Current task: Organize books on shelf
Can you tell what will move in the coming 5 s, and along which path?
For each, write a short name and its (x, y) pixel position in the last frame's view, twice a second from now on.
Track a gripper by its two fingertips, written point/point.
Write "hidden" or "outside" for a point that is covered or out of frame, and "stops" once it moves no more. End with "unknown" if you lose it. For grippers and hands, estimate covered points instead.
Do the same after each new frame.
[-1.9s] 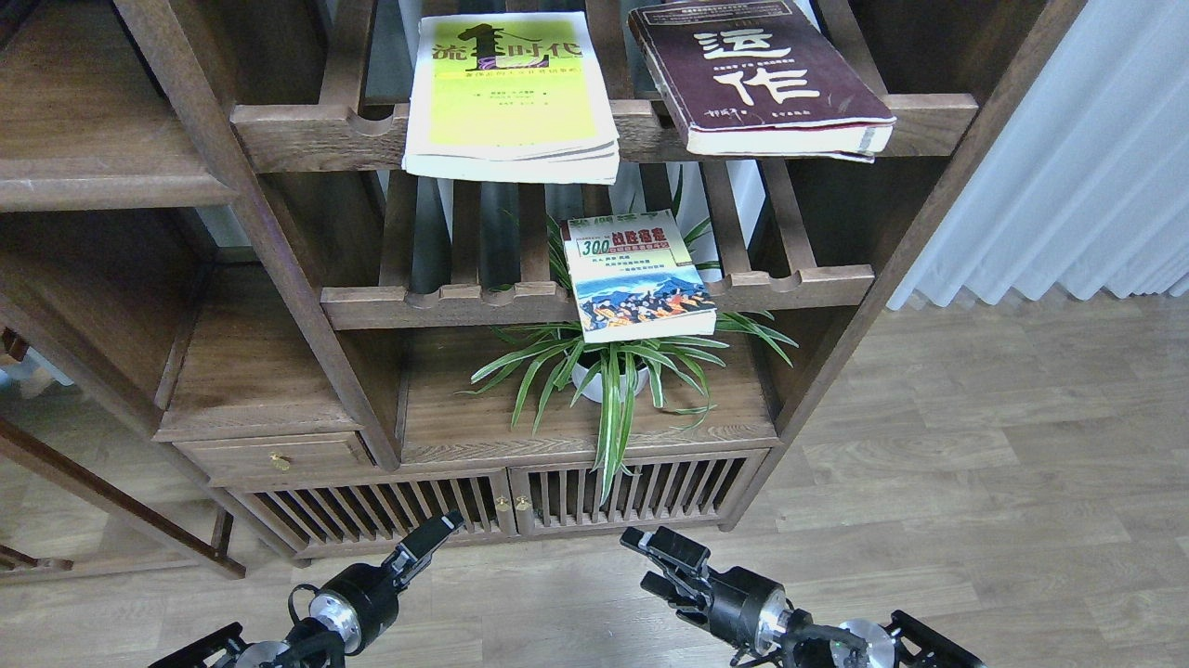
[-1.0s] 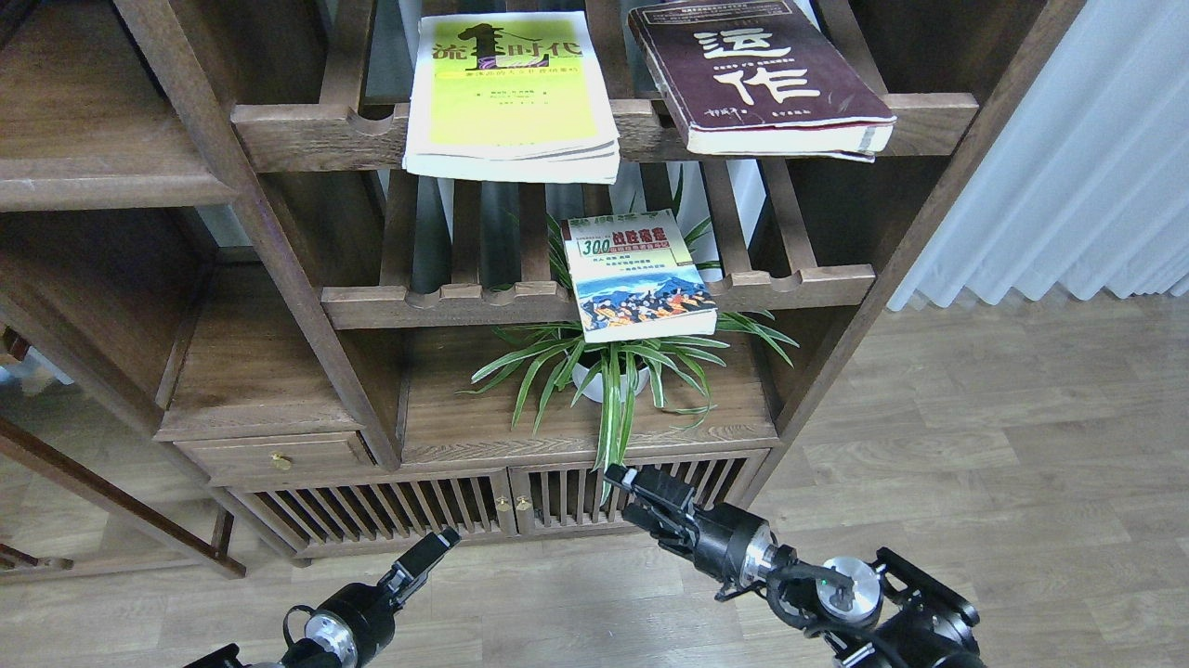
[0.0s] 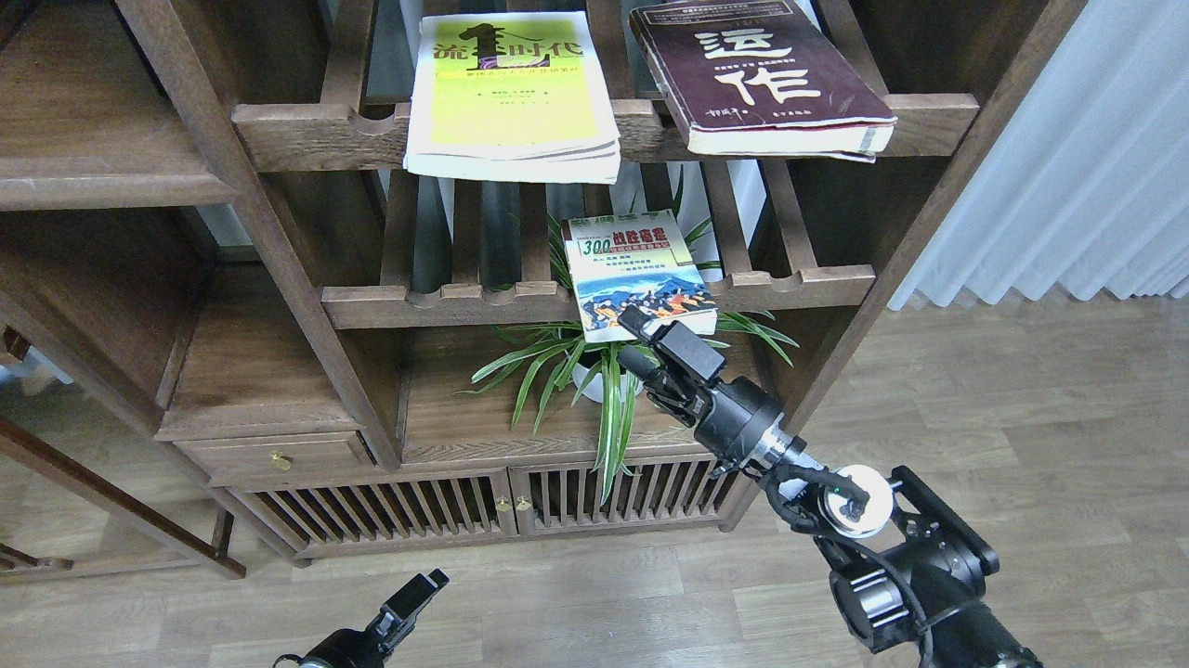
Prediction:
white book with blue mountain photo cover: (639, 276) (639, 265) (639, 262) (639, 262) (632, 267) (615, 281) (621, 334) (626, 426) (602, 475) (577, 468) (558, 470)
robot's left gripper: (414, 577)/(463, 629) (404, 565)/(454, 615) (401, 568)/(451, 618) (398, 568)/(448, 618) (397, 567)/(447, 617) (393, 565)/(443, 615) (401, 568)/(449, 619) (426, 559)/(476, 612) (463, 490)/(519, 541) (507, 463)/(564, 514) (517, 434)/(570, 484)
robot's right gripper: (647, 309)/(592, 366) (653, 291)/(602, 345) (674, 272)/(622, 320) (652, 287)/(624, 314) (632, 290)/(625, 297) (612, 278)/(610, 280) (629, 425)/(627, 426) (621, 484)/(619, 486) (600, 519)/(599, 521) (580, 508)/(578, 510) (559, 509)/(557, 512)

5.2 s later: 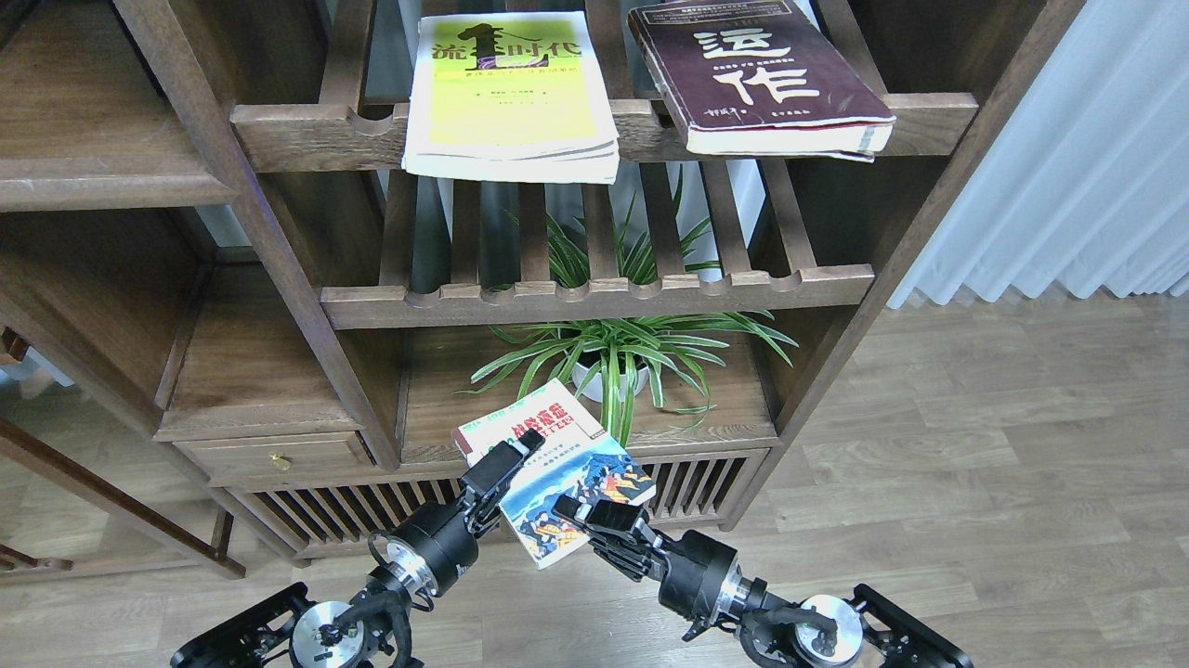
white book with blue mountain photo cover: (554, 473) (552, 468) (511, 476) (382, 465) (238, 390) (112, 315) (20, 189) (1, 82) (5, 43) (8, 16) (6, 0)
robot's left gripper: (531, 436)/(568, 471) (542, 449)/(542, 449) (546, 460)/(546, 460) (352, 446)/(352, 446) (187, 349)/(187, 350) (128, 293)/(128, 294) outside outside outside outside outside
robot's right gripper: (556, 513)/(554, 516) (558, 509)/(550, 522) (588, 473)/(547, 542) (597, 465)/(556, 532) (606, 454)/(565, 518) stops

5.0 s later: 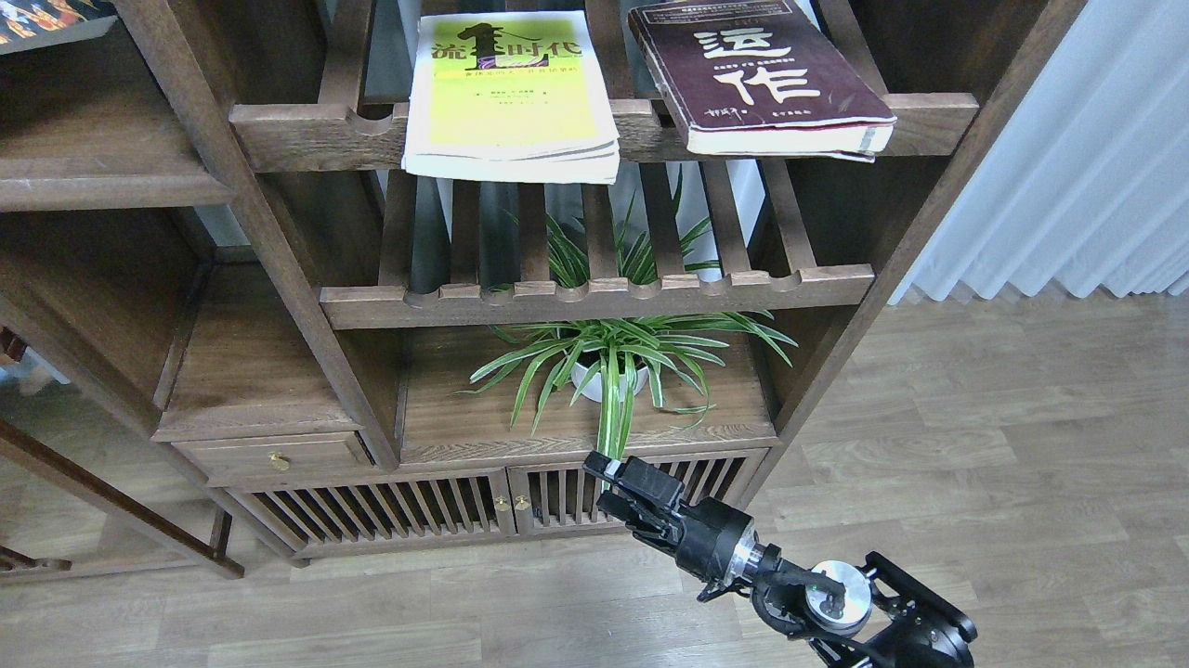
white book with blue mountain photo cover: (6, 0) (58, 47) (63, 85) stops
robot's left gripper: outside outside outside outside outside outside (237, 468)/(254, 551) (362, 562)/(394, 635) (341, 573)/(373, 646) (325, 580)/(357, 651) (326, 584)/(358, 655)
robot's right gripper: (615, 454)/(573, 516) (614, 454)/(573, 516) (616, 456)/(575, 519) (616, 457)/(575, 519) (616, 458)/(574, 521) (616, 459)/(575, 522) (626, 422)/(581, 481) (689, 281)/(630, 337) (762, 203)/(692, 262) (802, 121)/(722, 185) (806, 82)/(729, 144)

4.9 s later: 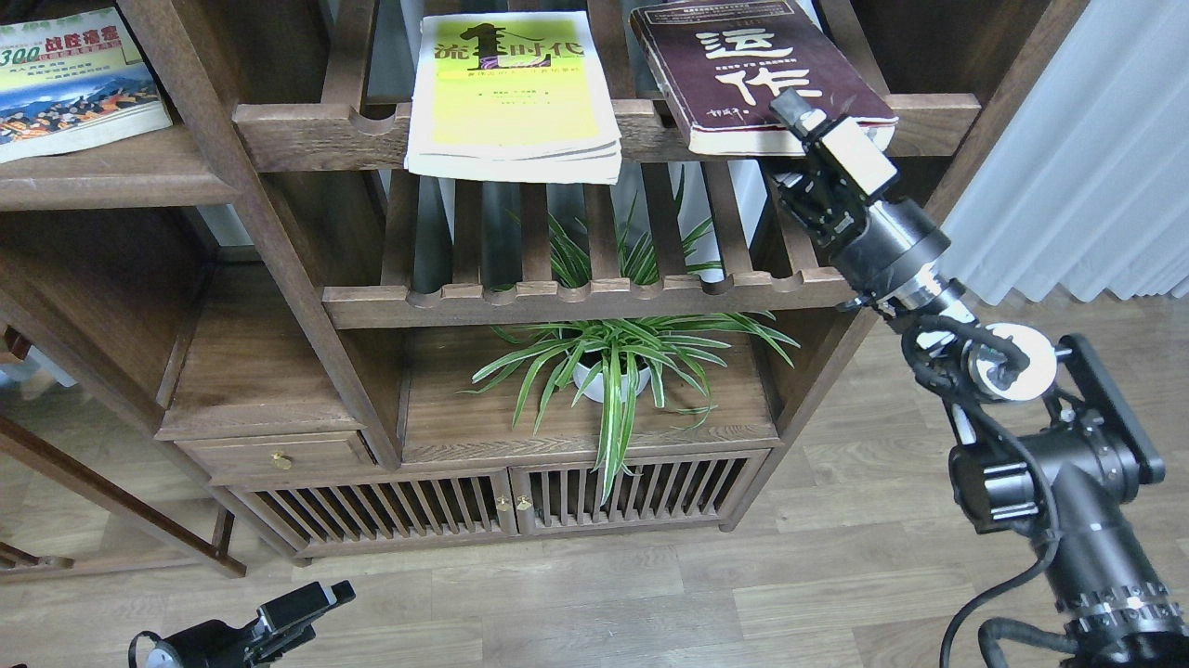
thick maroon book: (762, 76) (762, 76) (765, 69) (813, 67) (858, 227) (736, 334) (632, 395) (573, 445) (558, 461) (561, 462) (556, 452)
robot's left gripper: (327, 582)/(359, 653) (326, 586)/(358, 658) (326, 587)/(358, 658) (314, 595)/(347, 666) (324, 602)/outside (326, 581)/(366, 644) (393, 524)/(440, 588) (409, 471)/(461, 535) (440, 462)/(493, 525) (516, 439)/(574, 496) (549, 440)/(580, 470)
robot's right gripper: (805, 87)/(727, 149) (801, 82)/(743, 129) (792, 83)/(789, 87) (846, 106)/(845, 107) (875, 314)/(875, 314) (759, 410)/(759, 410) (622, 443)/(622, 443) (590, 480)/(590, 480) (579, 494)/(578, 494) (572, 498)/(571, 498) (562, 504)/(561, 505)

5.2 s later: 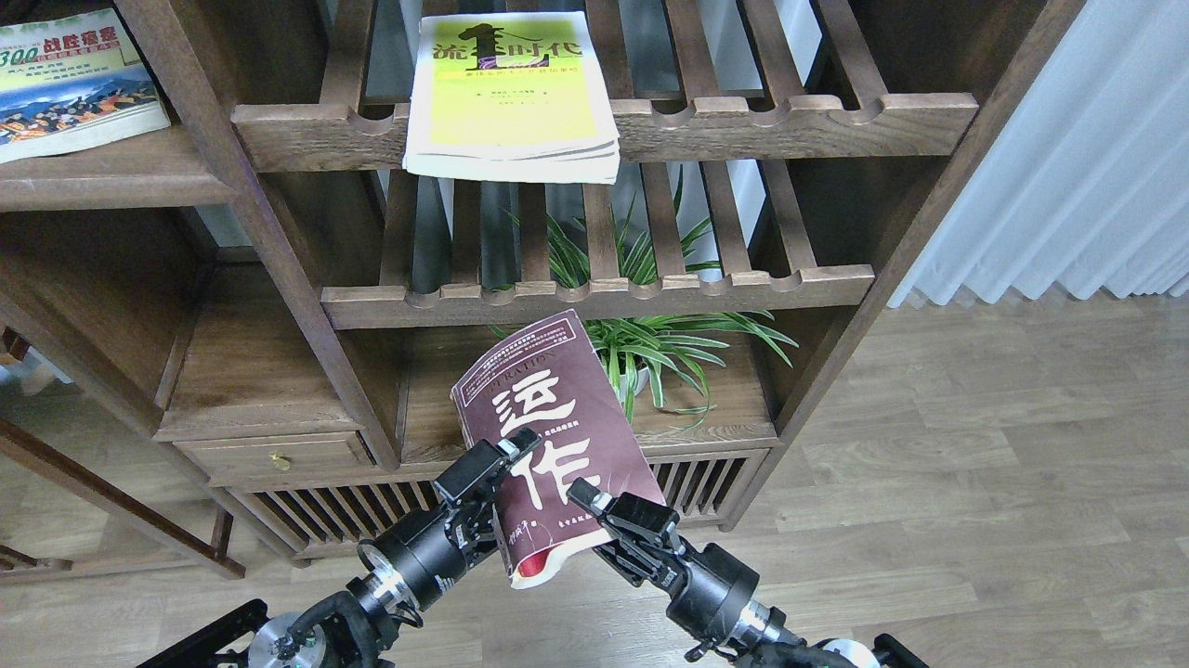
thick maroon book: (554, 447) (489, 447) (393, 465) (297, 482) (70, 268) (0, 134) hidden (0, 6) (0, 0) (1, 3) (13, 23)
robot's left gripper: (542, 427)/(544, 429) (550, 417)/(550, 417) (498, 465)/(499, 466) (283, 457)/(283, 458) (89, 269)/(90, 270) outside outside outside outside outside outside
robot's right gripper: (562, 507)/(561, 508) (582, 495)/(546, 541) (600, 493)/(552, 561) (606, 492)/(561, 558) (606, 497)/(562, 564) (606, 496)/(562, 562) (606, 499)/(562, 566) stops

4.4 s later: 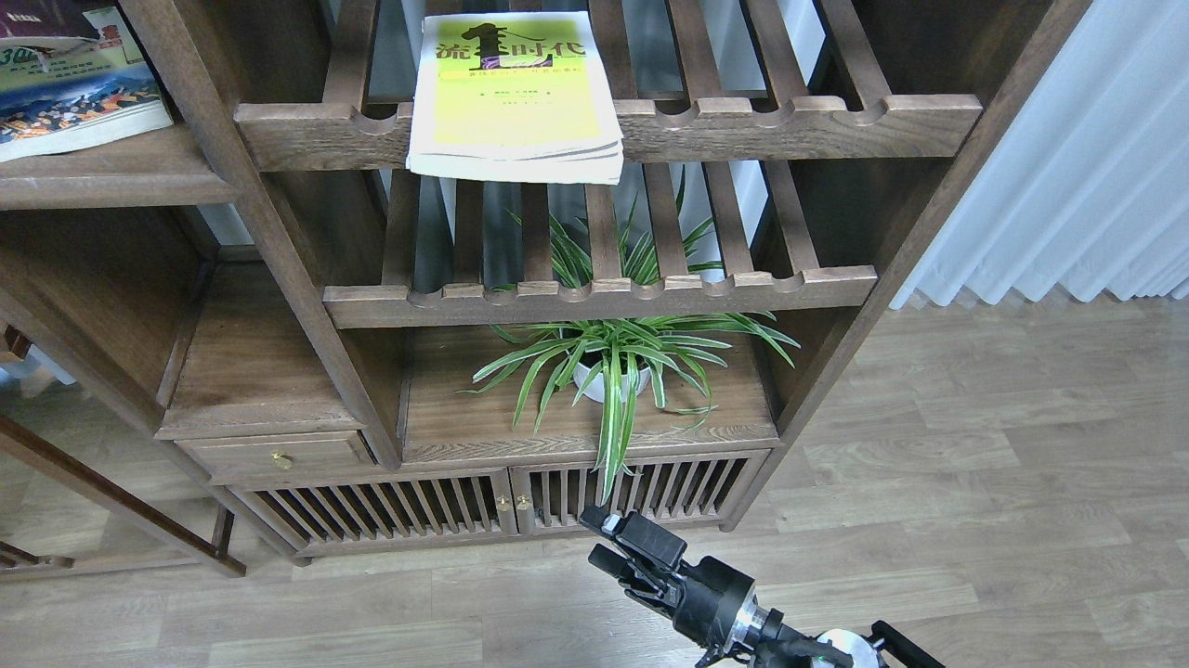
thick maroon book: (0, 0) (12, 21) (24, 41) (30, 52) (30, 52) (30, 52) (30, 52) (30, 52) (30, 52) (30, 52) (51, 42)
robot's left gripper: outside outside outside outside outside (110, 345)/(129, 438) (311, 465)/(344, 538) (333, 514)/(365, 588) (333, 524)/(365, 597) (326, 526)/(358, 599) (321, 535)/(353, 607)
robot's right gripper: (609, 505)/(564, 570) (609, 506)/(564, 572) (610, 508)/(566, 574) (612, 511)/(568, 576) (615, 515)/(570, 580) (632, 426)/(580, 486) (628, 298)/(569, 369) (593, 193)/(535, 270) (579, 133)/(521, 213) (574, 119)/(520, 197) (586, 96)/(539, 163)

